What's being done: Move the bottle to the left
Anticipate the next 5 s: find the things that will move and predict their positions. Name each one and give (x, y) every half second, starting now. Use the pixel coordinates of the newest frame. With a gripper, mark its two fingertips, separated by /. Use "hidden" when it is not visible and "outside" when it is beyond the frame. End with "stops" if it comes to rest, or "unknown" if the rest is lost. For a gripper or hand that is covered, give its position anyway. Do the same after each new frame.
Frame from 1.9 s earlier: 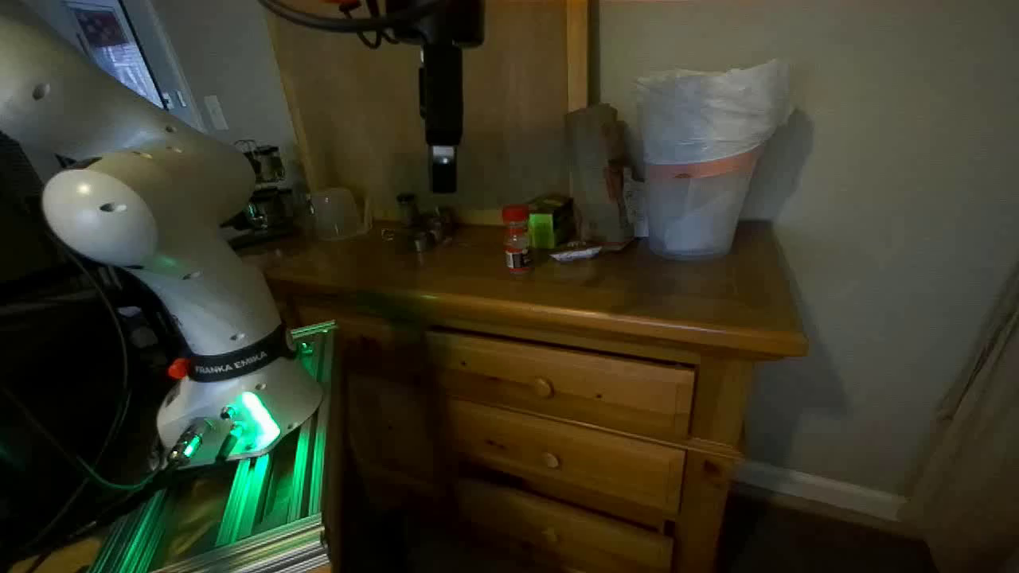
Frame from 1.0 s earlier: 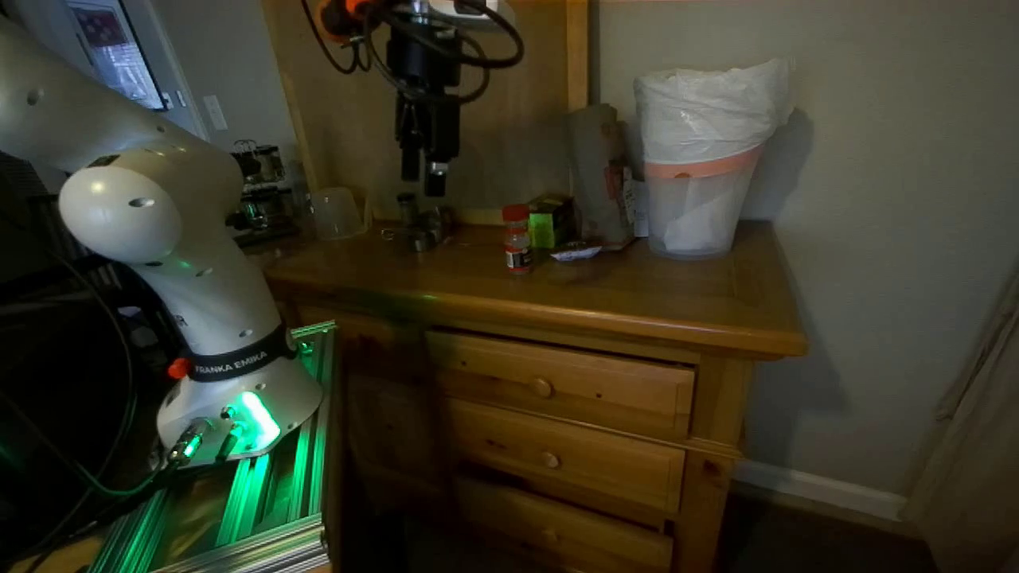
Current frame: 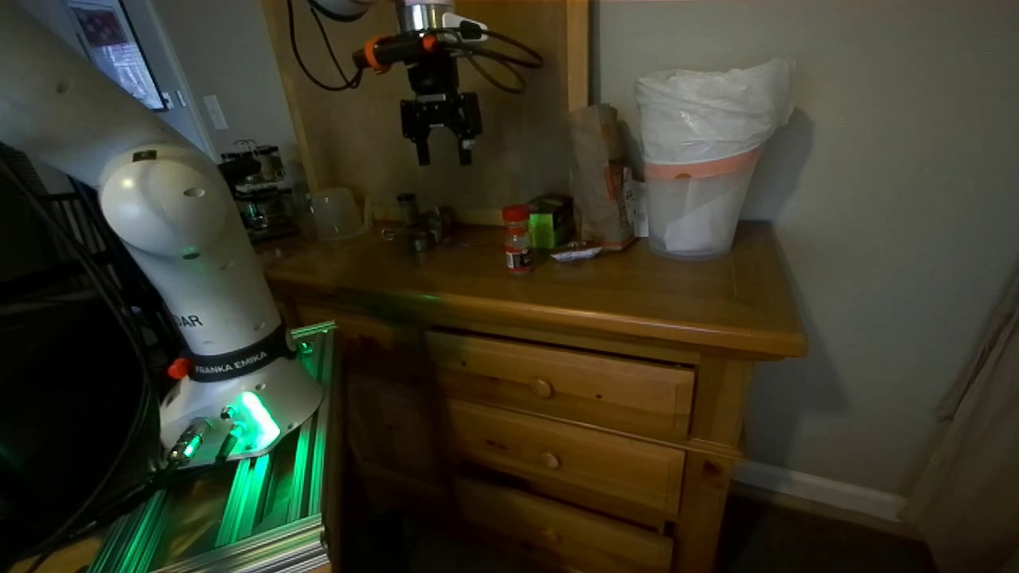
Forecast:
spice bottle with red cap: (517, 239) (517, 239) (517, 239) (517, 239) (517, 239) (517, 239) (516, 238) (511, 236) (499, 221) (458, 191) (425, 189)
gripper: (467, 164)/(428, 165) (482, 178)/(447, 170) (505, 204)/(472, 196) (519, 203)/(484, 203) (521, 214)/(485, 211) (523, 222)/(489, 219) (525, 226)/(492, 222) (522, 228)/(501, 226) (511, 210)/(490, 209) (468, 177)/(446, 179) (434, 175)/(411, 176)

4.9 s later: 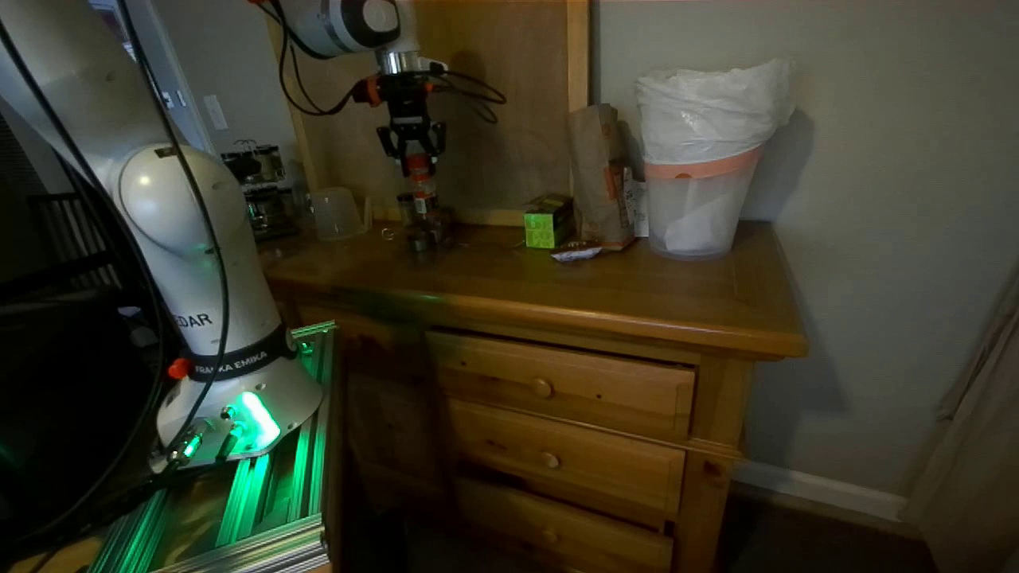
spice bottle with red cap: (423, 189) (436, 186) (448, 183) (455, 186) (455, 193) (455, 195) (458, 195) (459, 199) stops
gripper: (433, 175)/(410, 176) (438, 175)/(415, 177) (460, 167)/(439, 172) (465, 177)/(444, 180) (462, 185)/(442, 189) (465, 183)/(446, 187) (467, 185)/(448, 188) (466, 189)/(447, 191) (466, 195)/(448, 197) (468, 195)/(445, 198) (471, 169)/(441, 173)

